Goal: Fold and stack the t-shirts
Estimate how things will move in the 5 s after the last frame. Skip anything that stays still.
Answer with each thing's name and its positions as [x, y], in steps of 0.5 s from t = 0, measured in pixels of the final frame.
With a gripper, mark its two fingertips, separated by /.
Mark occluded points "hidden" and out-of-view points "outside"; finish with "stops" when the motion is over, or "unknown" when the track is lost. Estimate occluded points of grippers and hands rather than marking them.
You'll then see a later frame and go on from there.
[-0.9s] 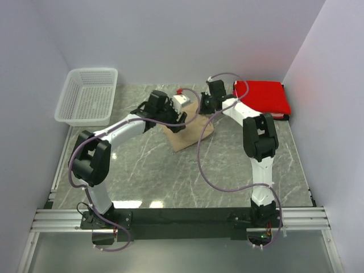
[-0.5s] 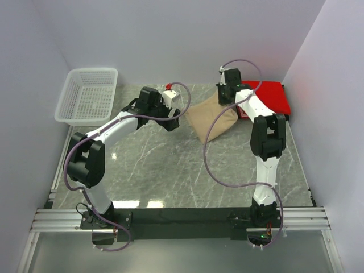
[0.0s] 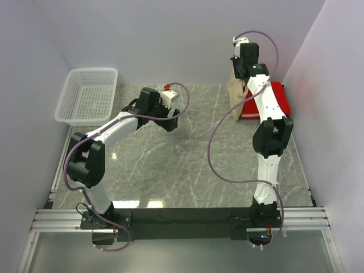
folded tan t-shirt: [237, 94] [237, 96] [242, 89] [247, 87] [256, 88] [259, 93] [262, 94] [265, 95] stops
robot's left gripper: [165, 116]/[177, 126] [165, 118]/[178, 128] [166, 120]/[178, 129] [167, 120]/[180, 129] [170, 119]/[182, 128] [172, 117]/[184, 126] [170, 117]/[183, 125] [162, 112]/[175, 120] [161, 115]/[174, 122] [154, 111]/[168, 116] [133, 136]/[148, 139]
robot's right gripper: [240, 72]/[240, 72] [241, 75]/[241, 75] [246, 67]/[246, 67] [251, 64]/[251, 64] [268, 64]/[268, 64] [270, 74]/[270, 74] [268, 80]/[280, 75] [258, 81]/[265, 80] [246, 105]/[249, 105] [233, 94]/[244, 92] [214, 144]/[225, 138]

